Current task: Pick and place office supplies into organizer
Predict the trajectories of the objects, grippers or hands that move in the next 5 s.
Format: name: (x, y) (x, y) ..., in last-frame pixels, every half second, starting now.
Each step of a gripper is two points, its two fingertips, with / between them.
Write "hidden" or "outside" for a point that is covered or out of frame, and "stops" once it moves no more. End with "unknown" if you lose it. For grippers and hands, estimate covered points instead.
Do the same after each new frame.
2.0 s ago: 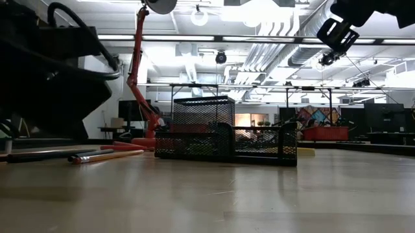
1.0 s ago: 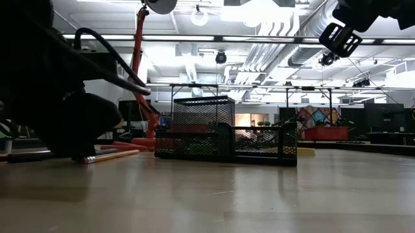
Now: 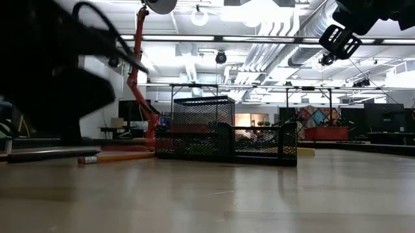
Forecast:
black pen: (105, 142) (118, 98) (158, 63) (194, 51) (211, 48) (213, 47) (210, 28) hidden hidden hidden hidden
robot's left gripper: (77, 131)/(77, 131) (85, 71)/(85, 71) (134, 34)/(134, 34) (176, 27)/(176, 27) (190, 21)/(190, 21) (193, 25)/(193, 25) (191, 8)/(191, 8) outside outside outside outside

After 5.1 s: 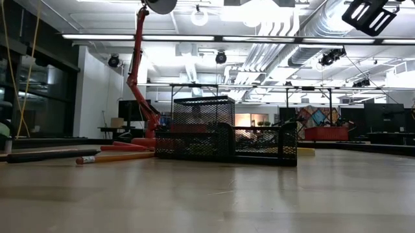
black pen: hidden hidden (178, 33) (165, 66) (175, 84) (185, 104) (196, 119) stops
robot's left gripper: outside outside (147, 24)/(147, 24) (141, 52)/(141, 52) (154, 61)/(154, 61) (164, 73)/(163, 73) (164, 73)/(155, 73) (124, 80)/(119, 79) (121, 57)/(124, 49) (19, 73)/(25, 71) (4, 120)/(9, 123)
robot's right gripper: outside outside outside/(321, 3) outside/(315, 15) (315, 3)/(312, 20) (315, 6)/(311, 23) (312, 9)/(309, 25) (315, 7)/(311, 24) (332, 2)/(324, 20) outside/(341, 14) outside/(339, 17)

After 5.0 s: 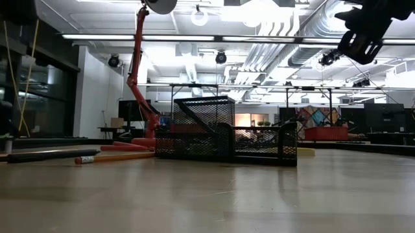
black pen: (53, 155) (53, 155) (53, 155) (54, 155) (54, 155) (54, 155) (54, 155) (54, 153) (56, 147) (57, 141) (67, 83)
robot's left gripper: (4, 120)/(9, 123) outside/(1, 138) (19, 135)/(26, 141) (51, 152)/(59, 156) (52, 150)/(53, 151) (61, 101)/(64, 101) (38, 111)/(45, 116) (40, 134)/(45, 138) (55, 159)/(59, 162) (50, 145)/(51, 145) (55, 78)/(55, 78)
robot's right gripper: outside/(339, 17) outside/(341, 19) outside/(344, 17) outside/(342, 18) (340, 11)/(334, 30) (347, 10)/(339, 29) (348, 3)/(340, 23) (340, 5)/(334, 25) (341, 9)/(335, 28) (342, 12)/(335, 31) (340, 13)/(333, 32)

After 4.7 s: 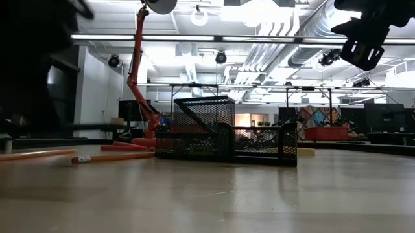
black pen: (64, 128) (70, 53) (106, 151) (90, 164) (75, 177) (60, 190) (68, 194) (89, 196) (88, 187) (80, 175) (73, 164)
robot's left gripper: (55, 121)/(56, 121) (66, 43)/(67, 43) outside (155, 15)/(157, 13) (149, 31)/(166, 12) (90, 111)/(107, 100) (72, 165)/(84, 161) outside outside (33, 188)/(34, 188) (44, 151)/(44, 151)
robot's right gripper: (342, 12)/(335, 31) (339, 10)/(332, 29) (341, 0)/(332, 20) (357, 1)/(346, 22) outside/(354, 19) (369, 3)/(354, 24) (374, 1)/(356, 22) (369, 10)/(352, 29) (368, 13)/(352, 31) (366, 15)/(350, 32) (363, 21)/(348, 37)

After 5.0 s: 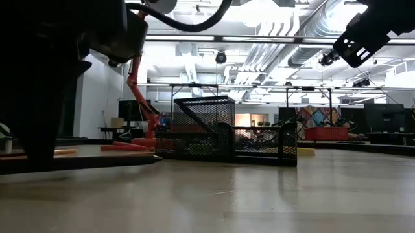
black pen: (73, 164) (116, 99) (149, 73) (174, 73) (184, 74) (186, 76) (208, 54) (224, 54) (182, 64) (157, 63) (151, 65)
robot's left gripper: (44, 151)/(44, 151) (77, 85)/(77, 85) (150, 43)/(150, 43) (169, 57)/(169, 57) (171, 63)/(171, 63) (173, 63)/(173, 63) (195, 49)/(195, 49) (217, 50)/(217, 50) (175, 55)/(175, 55) (124, 54)/(124, 54) (120, 64)/(120, 64)
robot's right gripper: (363, 21)/(348, 37) (360, 22)/(346, 38) (365, 20)/(349, 36) (373, 16)/(356, 34) (372, 16)/(355, 34) (368, 19)/(351, 35) (371, 18)/(354, 35) (368, 21)/(352, 37) (364, 27)/(349, 43) (344, 38)/(334, 51) (330, 56)/(326, 66)

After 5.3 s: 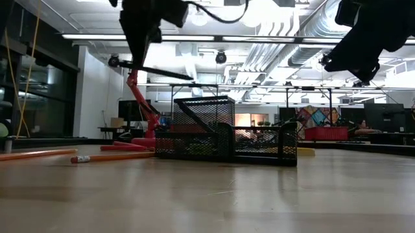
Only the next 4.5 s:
black pen: (156, 71) (167, 81) (180, 97) (193, 114) (195, 117) stops
robot's left gripper: (139, 60)/(139, 60) (151, 69)/(151, 69) (155, 83)/(155, 83) (186, 57)/(182, 57) (250, 16)/(254, 12) (249, 11)/outside outside (130, 63)/(137, 59) (111, 113)/(119, 111) (114, 140)/(122, 141)
robot's right gripper: (330, 59)/(327, 70) (334, 66)/(332, 76) (333, 67)/(330, 77) (329, 70)/(328, 79) (333, 67)/(333, 78) (334, 59)/(333, 72) (369, 72)/(362, 85) (366, 72)/(361, 86) (374, 77)/(368, 91) outside/(402, 102)

